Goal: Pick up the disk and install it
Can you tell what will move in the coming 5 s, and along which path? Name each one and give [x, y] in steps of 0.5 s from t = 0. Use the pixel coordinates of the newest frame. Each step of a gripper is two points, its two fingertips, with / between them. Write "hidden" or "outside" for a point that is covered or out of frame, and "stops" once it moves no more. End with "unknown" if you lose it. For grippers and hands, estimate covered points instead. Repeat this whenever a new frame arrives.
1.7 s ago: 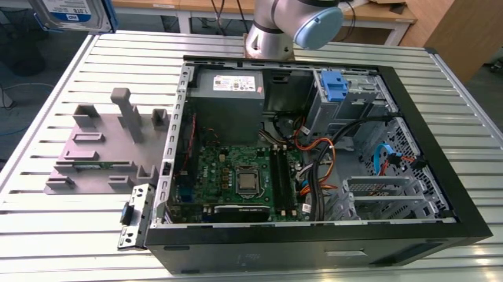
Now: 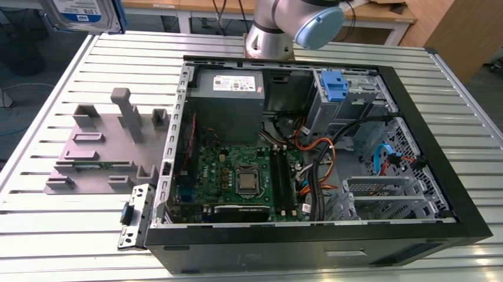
hard disk in blue caddy: [80, 9] [81, 9] [83, 9] [84, 9] [90, 10] [99, 10] [109, 10] [119, 10] [131, 11] [141, 11] [152, 11]

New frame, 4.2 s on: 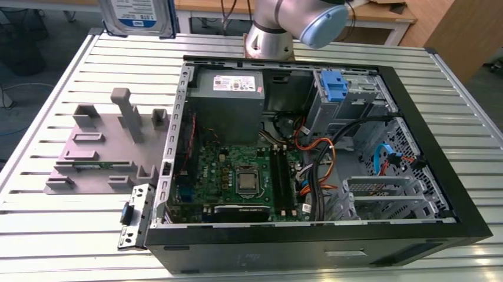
hard disk in blue caddy: [135, 11] [145, 11] [156, 11] [165, 11] [175, 11] [185, 12] [195, 12] [205, 12] [215, 13] [226, 13] [233, 14]

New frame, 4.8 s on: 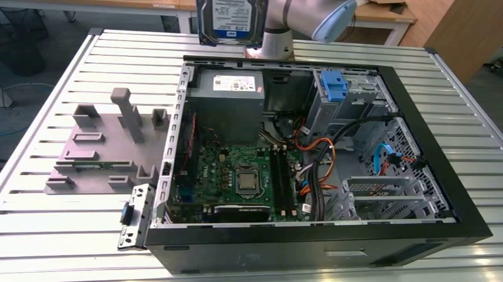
hard disk in blue caddy: [232, 13] [235, 14] [238, 15] [239, 17] [241, 20] [242, 23] [245, 27] [249, 34] [253, 39] [257, 43] [261, 48]
black robot gripper: outside outside outside outside outside outside outside [254, 7]/[253, 1] [257, 11]/[256, 4] [261, 17]/[260, 9] [265, 24]/[264, 15]

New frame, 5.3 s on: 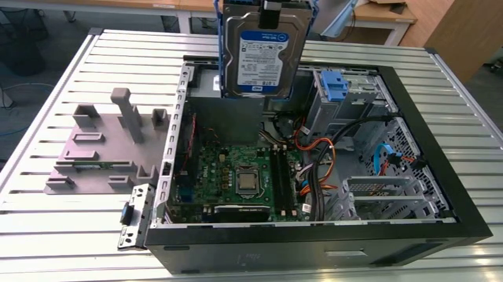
hard disk in blue caddy: [263, 50] [268, 54] [273, 59] [280, 63] [286, 69] [292, 75] [299, 81] [304, 87] [307, 90] stops
black robot gripper: [268, 27]/[266, 18] [274, 32]/[272, 23] [280, 38]/[278, 29] [286, 45]/[284, 34] [292, 51]/[291, 41] [299, 58]/[297, 47] [307, 64]/[304, 53] [312, 71]/[310, 60] [316, 75]/[314, 64] stops

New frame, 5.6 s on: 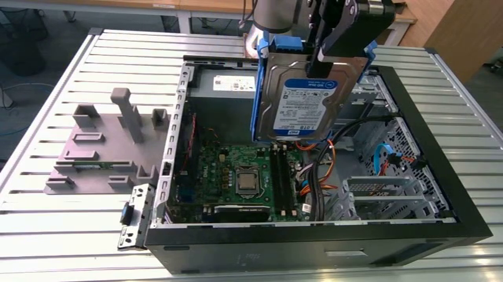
hard disk in blue caddy: [309, 92] [309, 92] [310, 92] [312, 96] [314, 100] [318, 107] [322, 110] [323, 112] [324, 112] [328, 112] [332, 113]
black robot gripper: [317, 77]/[315, 66] [318, 77]/[315, 66] [318, 77]/[316, 66] [321, 81]/[318, 70] [324, 86]/[322, 74] [328, 93]/[326, 81] [332, 97]/[329, 85] [333, 98]/[330, 86] [335, 99]/[332, 86] [339, 99]/[336, 86] [343, 99]/[340, 87]

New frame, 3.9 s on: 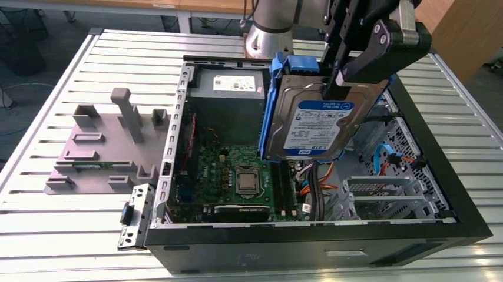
hard disk in blue caddy: [323, 112] [327, 112] [331, 113] [335, 113] [336, 113] [337, 113] [340, 112] [346, 112] [353, 113] [357, 115] [360, 118]
black robot gripper: [334, 99]/[331, 86] [338, 99]/[335, 86] [342, 99]/[339, 87] [347, 99]/[343, 87] [347, 99]/[344, 87] [349, 99]/[346, 87] [351, 99]/[348, 87] [359, 100]/[356, 87] [367, 100]/[363, 88] [372, 103]/[368, 90] [376, 107]/[372, 94]

